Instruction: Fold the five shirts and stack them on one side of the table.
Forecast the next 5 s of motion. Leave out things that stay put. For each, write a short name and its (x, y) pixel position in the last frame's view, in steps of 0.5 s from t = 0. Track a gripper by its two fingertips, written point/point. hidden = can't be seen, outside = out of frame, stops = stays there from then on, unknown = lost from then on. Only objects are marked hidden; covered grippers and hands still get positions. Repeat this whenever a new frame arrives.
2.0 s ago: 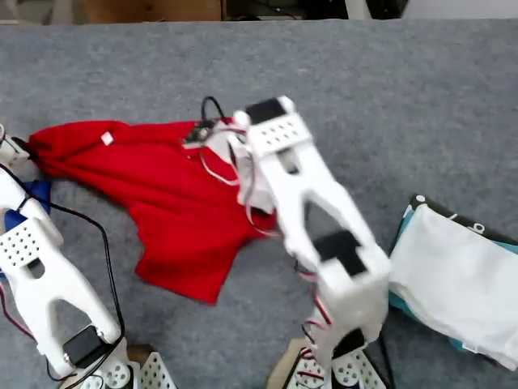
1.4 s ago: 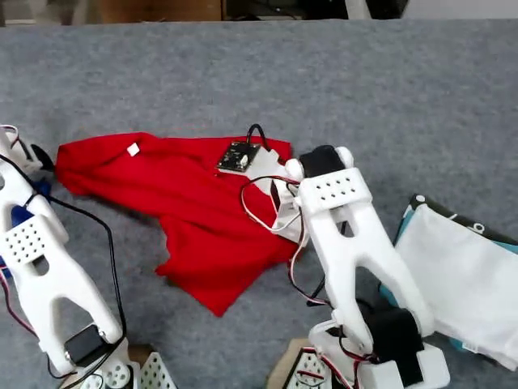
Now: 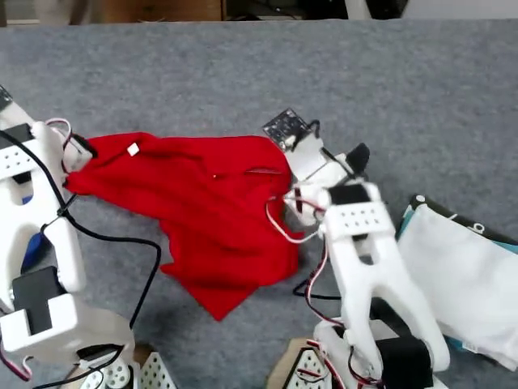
left gripper: (98, 156)/(78, 177) (104, 142)/(81, 169) (107, 147)/(86, 169) (103, 146)/(88, 163) (97, 145)/(88, 156) (95, 148)/(90, 154) (93, 149)/(88, 154) (81, 127)/(77, 132) (74, 121)/(69, 126) (73, 125)/(68, 130) (73, 126)/(68, 130)
right gripper: (365, 144)/(316, 165) (366, 145)/(321, 155) (366, 145)/(321, 155) (366, 145)/(321, 155) (366, 146)/(321, 155) (366, 146)/(321, 156) (366, 146)/(321, 156) (370, 136)/(324, 149) (334, 133)/(293, 146) (289, 142)/(257, 152) (270, 152)/(243, 160)

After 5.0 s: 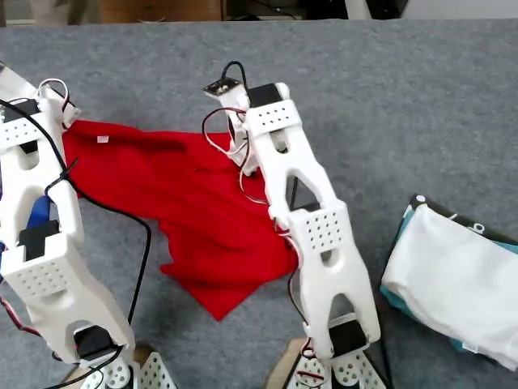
red shirt: (196, 203) (196, 203) (196, 203) (196, 203) (196, 203) (196, 203) (196, 203) (196, 203) (196, 203) (196, 203) (194, 187)
left gripper: (73, 126)/(68, 130) (73, 126)/(68, 130) (74, 128)/(69, 133) (74, 128)/(69, 133) (74, 128)/(69, 133) (74, 128)/(69, 133) (74, 128)/(69, 133) (74, 129)/(69, 134) (75, 131)/(70, 136) (75, 131)/(70, 136) (68, 99)/(63, 104)
right gripper: (270, 152)/(243, 160) (266, 155)/(244, 163) (261, 154)/(245, 160) (261, 151)/(250, 156) (260, 151)/(250, 155) (260, 150)/(251, 154) (266, 147)/(254, 151) (264, 137)/(253, 142) (256, 142)/(248, 145) (254, 141)/(247, 144) (258, 106)/(251, 110)

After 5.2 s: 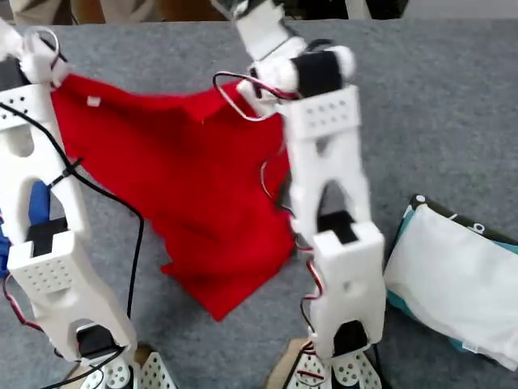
red shirt: (193, 177) (206, 160) (219, 143) (242, 222) (213, 212) (183, 174) (185, 149) (188, 153) (190, 172) (191, 187) (191, 196)
left gripper: (63, 78)/(57, 83) outside outside (5, 176)/(2, 187) (17, 158)/(8, 167) (24, 91)/(14, 98) (43, 51)/(35, 57) (66, 55)/(59, 61) (77, 93)/(70, 98) (70, 128)/(64, 132) (73, 162)/(67, 165)
right gripper: (260, 83)/(253, 88) (361, 74)/(343, 81) (462, 65)/(433, 74) (488, 132)/(461, 146) (372, 84)/(355, 92) (296, 25)/(287, 31) (278, 5)/(270, 10) (276, 16)/(269, 22) (282, 62)/(275, 67) (272, 105)/(265, 110) (282, 166)/(276, 171)

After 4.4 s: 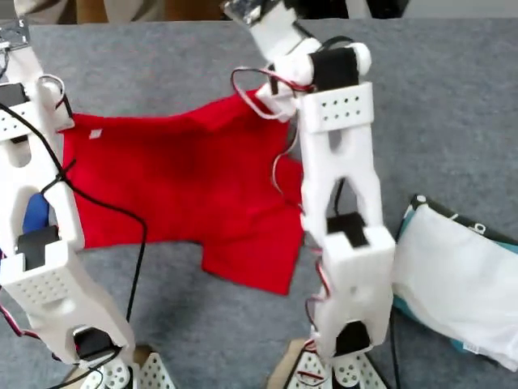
red shirt: (191, 186) (191, 194) (190, 203) (192, 206) (193, 208) (192, 209) (191, 210) stops
left gripper: (69, 121)/(63, 125) (72, 155)/(66, 158) (76, 190)/(70, 192) (68, 209)/(61, 211) (78, 215)/(72, 217) (78, 222)/(71, 224) (78, 225)/(69, 227) (80, 230)/(70, 232) (87, 243)/(76, 243) (94, 251)/(76, 249) (99, 251)/(68, 248)
right gripper: (270, 93)/(262, 98) (280, 154)/(274, 159) (291, 214)/(286, 220) (279, 263)/(275, 269) (276, 276)/(272, 282) (273, 280)/(269, 286) (275, 279)/(271, 285) (278, 277)/(273, 284) (284, 273)/(277, 284) (288, 269)/(278, 285) (290, 266)/(278, 285)

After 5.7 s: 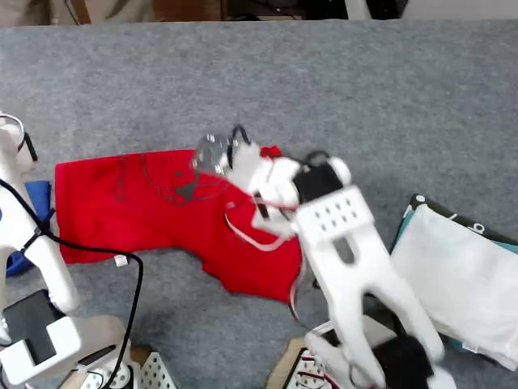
left gripper: (36, 161)/(11, 180) (48, 160)/(23, 182) (79, 159)/(58, 177) (82, 158)/(65, 175) (85, 148)/(64, 165) (91, 166)/(67, 179) (80, 181)/(57, 194) (57, 180)/(34, 197) (29, 181)/(11, 200) (8, 185)/(0, 203) (4, 187)/(0, 204)
right gripper: (276, 195)/(254, 215) (256, 146)/(228, 162) (263, 152)/(244, 160) (270, 141)/(259, 147) (282, 131)/(264, 139) (297, 135)/(274, 143) (288, 154)/(267, 164) (262, 176)/(243, 192) (231, 219)/(216, 239) (212, 256)/(201, 276) (214, 260)/(204, 276)

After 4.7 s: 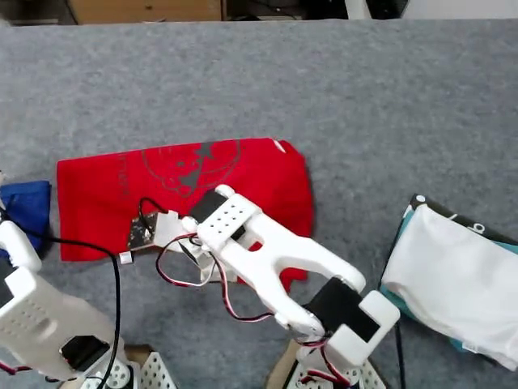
right gripper: (210, 260)/(199, 280) (216, 259)/(207, 273) (210, 256)/(203, 267) (204, 257)/(198, 265) (198, 255)/(193, 262) (190, 234)/(185, 241) (184, 203)/(176, 213) (188, 175)/(172, 191) (219, 214)/(204, 236) (235, 247)/(223, 269) (239, 268)/(229, 289)

